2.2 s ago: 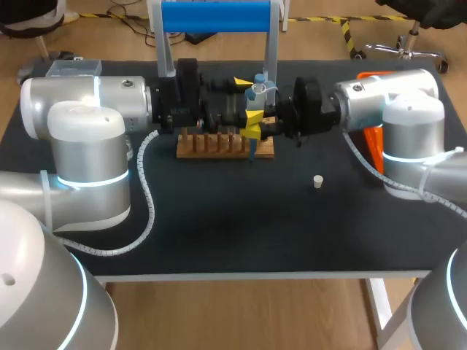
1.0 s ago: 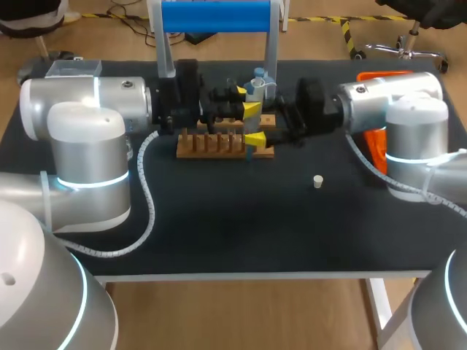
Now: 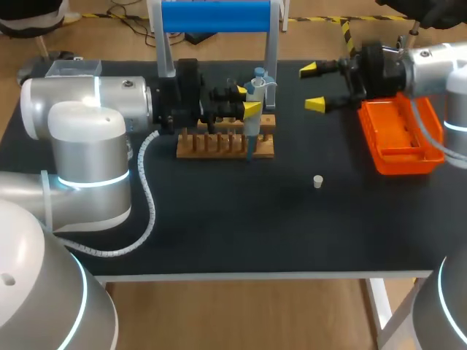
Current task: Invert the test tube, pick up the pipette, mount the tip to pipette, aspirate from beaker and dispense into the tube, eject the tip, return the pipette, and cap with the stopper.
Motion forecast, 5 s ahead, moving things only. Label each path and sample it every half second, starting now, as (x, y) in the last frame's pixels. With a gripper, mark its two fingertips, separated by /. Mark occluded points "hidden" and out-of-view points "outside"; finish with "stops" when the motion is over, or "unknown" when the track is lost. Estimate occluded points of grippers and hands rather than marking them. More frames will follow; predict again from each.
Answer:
white and blue pipette: (254, 110) (254, 110) (254, 110) (254, 110) (254, 110) (233, 108) (193, 96) (162, 76) (153, 58) (156, 45) (160, 37)
robot's left gripper: (257, 96)/(260, 104) (257, 96)/(260, 104) (257, 96)/(260, 104) (257, 96)/(260, 104) (257, 96)/(260, 104) (239, 94)/(242, 101) (194, 81)/(198, 87) (161, 59)/(165, 65) (153, 38)/(157, 42) (156, 24)/(162, 27) (161, 17)/(167, 19)
robot's right gripper: (303, 103)/(297, 76) (284, 64)/(285, 39) (265, 45)/(270, 22) stops

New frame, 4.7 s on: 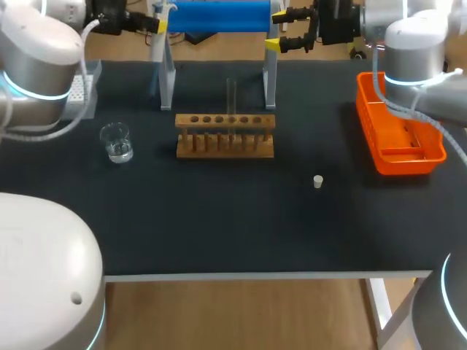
white and blue pipette: (158, 42) (161, 34) (163, 28) (167, 26) (168, 26) (168, 27) (171, 30) (175, 32) (178, 33) stops
robot's left gripper: (159, 22)/(165, 25) (162, 14)/(169, 16) (165, 9)/(172, 10) (167, 6)/(175, 6) (166, 6)/(174, 7) (165, 8)/(173, 9) (169, 16)/(177, 16) (168, 25)/(188, 24) (171, 24)/(201, 23) (175, 18)/(206, 20) (185, 24)/(209, 40)

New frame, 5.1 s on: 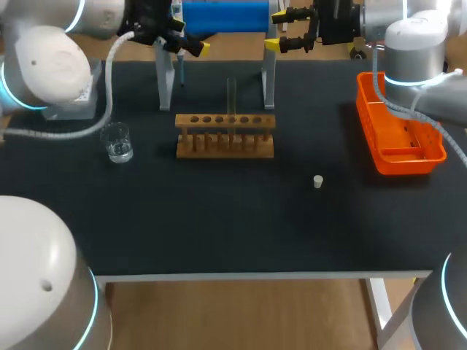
robot's left gripper: (185, 27)/(208, 46) (202, 51)/(214, 74) (213, 68)/(221, 89) (223, 73)/(230, 96) (233, 80)/(242, 103) (234, 85)/(243, 108) stops

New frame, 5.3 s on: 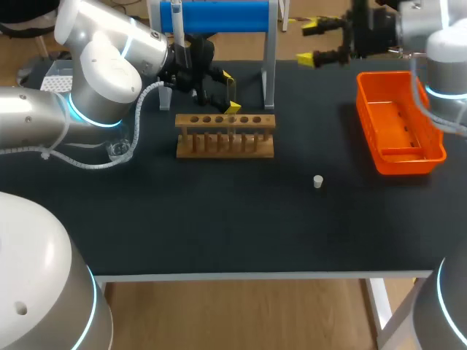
robot's right gripper: (296, 59)/(300, 35) (339, 113)/(341, 86) (343, 160)/(344, 133) (339, 170)/(341, 142) (339, 170)/(341, 142) (336, 185)/(341, 158) (326, 194)/(334, 168) (318, 194)/(325, 177) (314, 194)/(323, 173) (311, 192)/(323, 169) (308, 188)/(319, 169)

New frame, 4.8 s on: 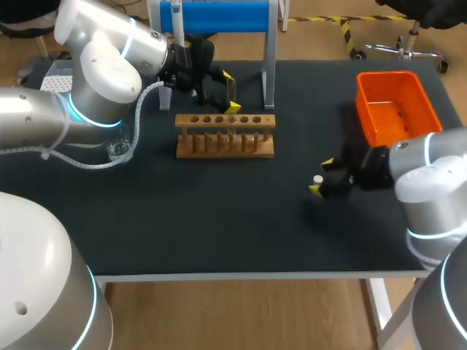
small white stopper: (318, 182) (318, 182) (318, 182) (318, 182) (318, 181) (316, 177) (317, 165) (320, 151) (322, 137) (297, 111) (265, 87)
robot's right gripper: (310, 189)/(320, 170) (306, 186)/(316, 169) (308, 185)/(316, 173) (308, 185)/(316, 174) (311, 182)/(314, 178) (310, 180)/(313, 175) (306, 154)/(308, 149) (311, 138)/(311, 132) (317, 136)/(316, 131) (293, 111)/(293, 106) (256, 88)/(256, 83)

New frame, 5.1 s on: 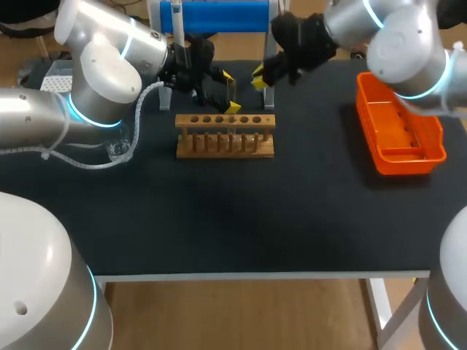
small white stopper: (258, 83) (245, 74) (242, 75) (240, 77) (240, 79) (239, 74) (237, 72) (236, 75) (236, 74) (233, 72) (234, 77)
robot's right gripper: (251, 85)/(252, 80) (239, 76)/(239, 71) (234, 75)/(235, 70) (234, 78)/(235, 74) (234, 81)/(235, 77) (232, 74)/(233, 70) (230, 72)/(231, 67) (230, 75)/(231, 71) (230, 75)/(231, 70) (227, 72)/(228, 67) (228, 78)/(229, 73)

